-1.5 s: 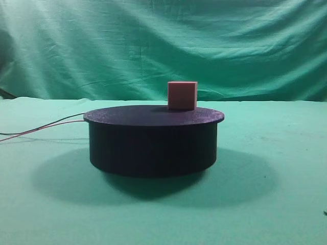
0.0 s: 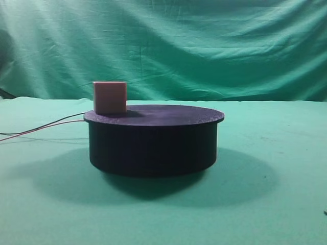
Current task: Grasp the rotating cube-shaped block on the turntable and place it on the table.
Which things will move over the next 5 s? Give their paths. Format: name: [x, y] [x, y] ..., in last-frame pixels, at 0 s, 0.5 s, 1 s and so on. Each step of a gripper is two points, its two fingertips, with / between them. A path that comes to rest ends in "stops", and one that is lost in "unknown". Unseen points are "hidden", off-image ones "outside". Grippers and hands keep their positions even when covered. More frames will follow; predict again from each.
reddish-brown cube block: [110, 97] [110, 100] [134, 103] [171, 102] [188, 99] [205, 96] [300, 76] [326, 101] [326, 132] [326, 139] [326, 139]
black robot gripper: outside outside outside [240, 45]/[261, 53] [214, 69]/[242, 71] [187, 92]/[222, 88] [279, 79]/[302, 77] [311, 101]/[326, 100] [314, 103]/[326, 103] outside outside

